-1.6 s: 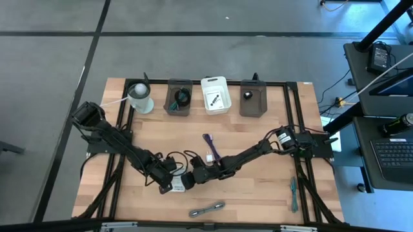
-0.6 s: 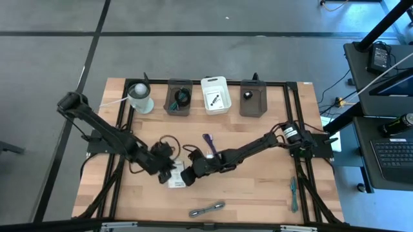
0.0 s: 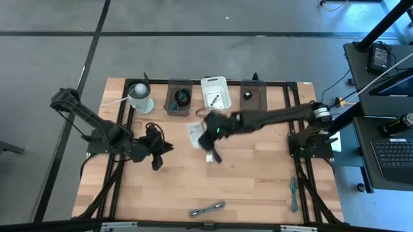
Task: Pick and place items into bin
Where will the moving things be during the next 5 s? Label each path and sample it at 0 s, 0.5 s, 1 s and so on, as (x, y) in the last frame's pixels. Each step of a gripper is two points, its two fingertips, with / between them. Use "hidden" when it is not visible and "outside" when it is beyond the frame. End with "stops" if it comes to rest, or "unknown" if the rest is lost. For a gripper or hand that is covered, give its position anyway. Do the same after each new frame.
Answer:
white labeled packet: (196, 135) (205, 110) (214, 85) (214, 91) (215, 95) (216, 99) stops
robot's left gripper: (173, 146)/(174, 148) (178, 133)/(178, 133) (178, 124)/(178, 124) (178, 124)/(178, 124) (178, 124)/(178, 124) (178, 124)/(178, 124) (178, 124)/(178, 124) (178, 127)/(178, 127) (178, 127)/(178, 127) (178, 127)/(178, 127) (183, 128)/(183, 131)
robot's right gripper: (203, 135)/(204, 135) (223, 93)/(223, 92) (219, 85)/(220, 84) (217, 91)/(218, 90) (217, 92)/(219, 90) (219, 83)/(223, 81) (232, 72)/(235, 69) (244, 99)/(247, 97) (238, 116)/(242, 114) (219, 131)/(225, 127) (233, 145)/(239, 139)

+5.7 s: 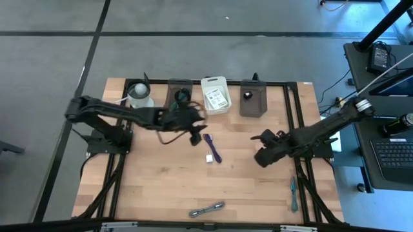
purple cable: (212, 148) (212, 148) (212, 148) (212, 148) (212, 148) (215, 145) (219, 131) hidden (176, 99) stops
robot's left gripper: (205, 119)/(207, 126) (215, 134)/(212, 139) (210, 129)/(208, 135) (213, 137)/(207, 144) (209, 138)/(204, 145) (204, 141)/(203, 143) (207, 132)/(207, 132) (187, 97)/(187, 98) (175, 98)/(176, 98) (172, 101)/(172, 101) (171, 100)/(173, 100)

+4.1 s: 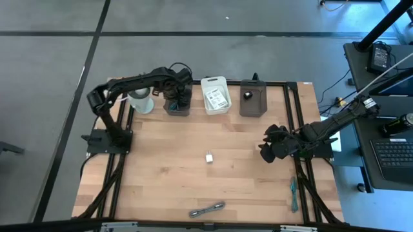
robot's left gripper: (175, 99)/(175, 99) (172, 101)/(172, 101) (170, 100)/(174, 100) (171, 98)/(176, 99) (186, 104)/(188, 105) (198, 130)/(198, 130) (192, 149)/(192, 149) (179, 150)/(179, 150) (176, 149)/(176, 149) (180, 146)/(180, 146) (181, 144)/(181, 144)
robot's right gripper: (259, 147)/(263, 141) (259, 146)/(263, 141) (259, 146)/(263, 141) (259, 146)/(263, 141) (257, 145)/(261, 139) (246, 139)/(250, 134) (249, 137)/(253, 133) (257, 165)/(263, 163) (281, 194)/(290, 191) (295, 210)/(298, 199) (298, 204)/(298, 196)

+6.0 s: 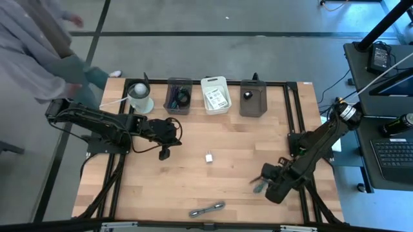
teal cable: (266, 181) (265, 182) (265, 182) (264, 180) (253, 162) (231, 130) (217, 118) (202, 110) (199, 107) (197, 107) (195, 109)
robot's left gripper: (182, 144)/(182, 145) (182, 144)/(182, 144) (182, 144)/(182, 144) (182, 144)/(182, 144) (183, 138)/(183, 139) (187, 130)/(188, 131) (188, 112)/(191, 116) (193, 101)/(195, 105) stops
robot's right gripper: (271, 186)/(274, 179) (269, 179)/(269, 171) (270, 179)/(265, 169) (272, 178)/(269, 171) (264, 162)/(263, 161) (235, 136)/(235, 135) (218, 129)/(218, 129) (204, 115)/(205, 115) (203, 113)/(203, 112) (194, 117)/(194, 116) (194, 118)/(194, 118)

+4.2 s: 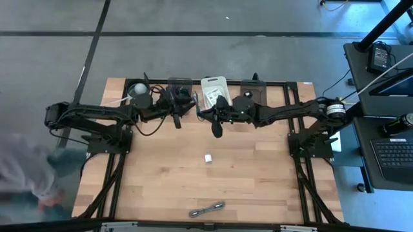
teal cable: (197, 106) (196, 108) (195, 110) (193, 105) (187, 98) (180, 92) (183, 95) (185, 95) (185, 95) hidden (185, 95)
robot's left gripper: (194, 99)/(195, 103) (194, 99)/(195, 103) (195, 103)/(195, 103) (194, 97)/(194, 98) (183, 84)/(184, 84) (183, 82)/(183, 82) (183, 86)/(185, 87) (180, 86)/(185, 87) (188, 82)/(191, 83) (198, 102)/(200, 105) (186, 132)/(186, 135)
robot's right gripper: (199, 115)/(199, 114) (194, 118)/(194, 118) (194, 118)/(194, 118) (195, 117)/(196, 113) (209, 115)/(212, 109) (211, 114)/(214, 110) (211, 115)/(214, 110) (213, 118)/(216, 113) (221, 127)/(223, 122) (239, 138)/(242, 134) (226, 136)/(229, 132)

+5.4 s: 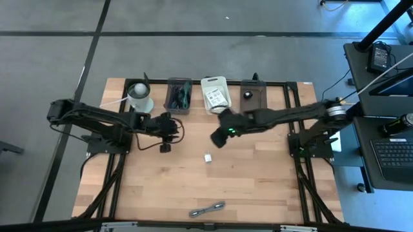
robot's left gripper: (180, 134)/(180, 137) (173, 130)/(173, 133) (173, 129)/(172, 133) (172, 129)/(172, 133) (172, 127)/(172, 130) (173, 123)/(173, 127) (175, 114)/(176, 118) (174, 112)/(175, 115) (173, 111)/(175, 114) (173, 112)/(174, 115) (173, 118)/(175, 121)
robot's right gripper: (215, 133)/(219, 129) (205, 151)/(216, 146) (204, 162)/(216, 157) (209, 161)/(214, 158) (219, 153)/(225, 150) (243, 121)/(248, 119) (250, 99)/(255, 98) (252, 108)/(255, 105) (249, 109)/(254, 104) (254, 101)/(259, 97) (243, 107)/(243, 107)

